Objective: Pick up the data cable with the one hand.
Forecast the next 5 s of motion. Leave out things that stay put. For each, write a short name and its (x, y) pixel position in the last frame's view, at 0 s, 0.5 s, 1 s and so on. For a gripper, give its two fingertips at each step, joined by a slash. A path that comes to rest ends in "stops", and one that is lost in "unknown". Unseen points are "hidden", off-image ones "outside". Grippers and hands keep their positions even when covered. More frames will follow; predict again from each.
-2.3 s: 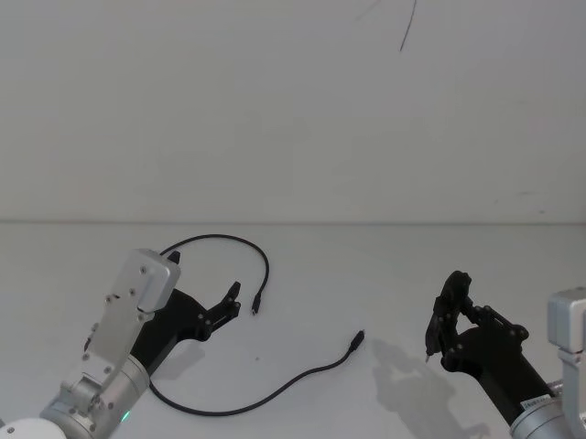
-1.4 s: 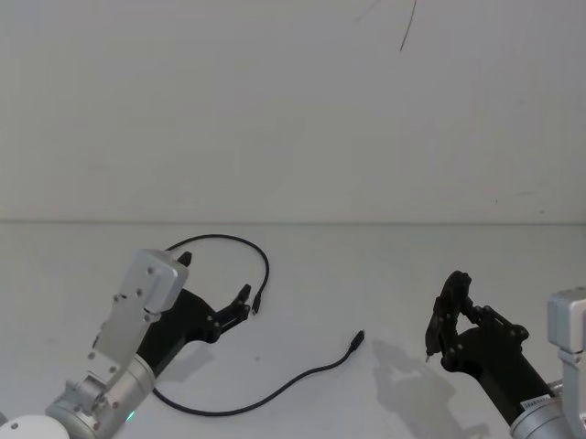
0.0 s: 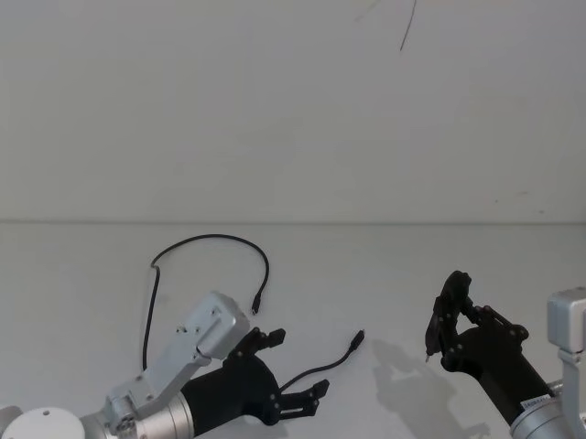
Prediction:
robot's left gripper: (289, 333)/(328, 383) (268, 335)/(308, 381) (276, 338)/(315, 383) (289, 350)/(326, 395) (294, 356)/(330, 400) (310, 363)/(332, 390) (318, 373)/(323, 381) (317, 367)/(319, 371) (306, 358)/(309, 362) (291, 364)/(293, 369) (285, 369)/(288, 373)

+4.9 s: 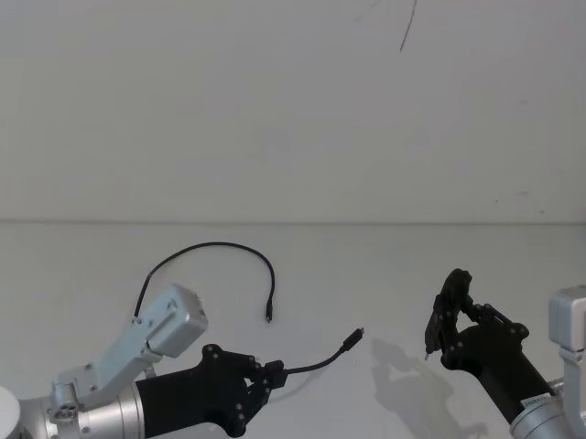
black voltage tester pen: (446, 310) (434, 300) (419, 292) (411, 285) (402, 279) (402, 279) (399, 283) (396, 285) (395, 283) stops
robot's right gripper: (442, 302)/(459, 298) (432, 286)/(449, 283) (415, 281)/(431, 279) (403, 276)/(418, 274) (400, 269)/(416, 266) (400, 268)/(416, 265) (397, 273)/(413, 270) (394, 275)/(409, 272) (391, 273)/(407, 270) stops

